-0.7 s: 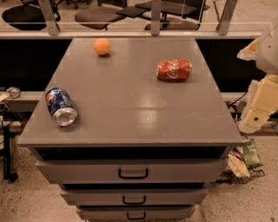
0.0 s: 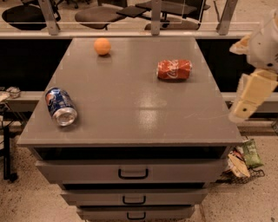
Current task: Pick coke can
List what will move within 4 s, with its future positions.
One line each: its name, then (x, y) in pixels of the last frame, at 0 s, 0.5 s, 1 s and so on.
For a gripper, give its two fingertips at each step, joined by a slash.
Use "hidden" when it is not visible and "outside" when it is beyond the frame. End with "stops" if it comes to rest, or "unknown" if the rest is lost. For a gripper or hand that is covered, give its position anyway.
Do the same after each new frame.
red coke can: (174, 70) (174, 70) (174, 70) (174, 70) (174, 70) (174, 70) (176, 68) (178, 65) (180, 62)
robot gripper: (235, 119)/(231, 49) (224, 101)/(225, 40) (211, 90)/(215, 38) (197, 84)/(203, 39) (184, 83)/(191, 42) (178, 84)/(184, 49) (178, 82)/(183, 52) (180, 77)/(185, 51) (183, 72)/(187, 51)

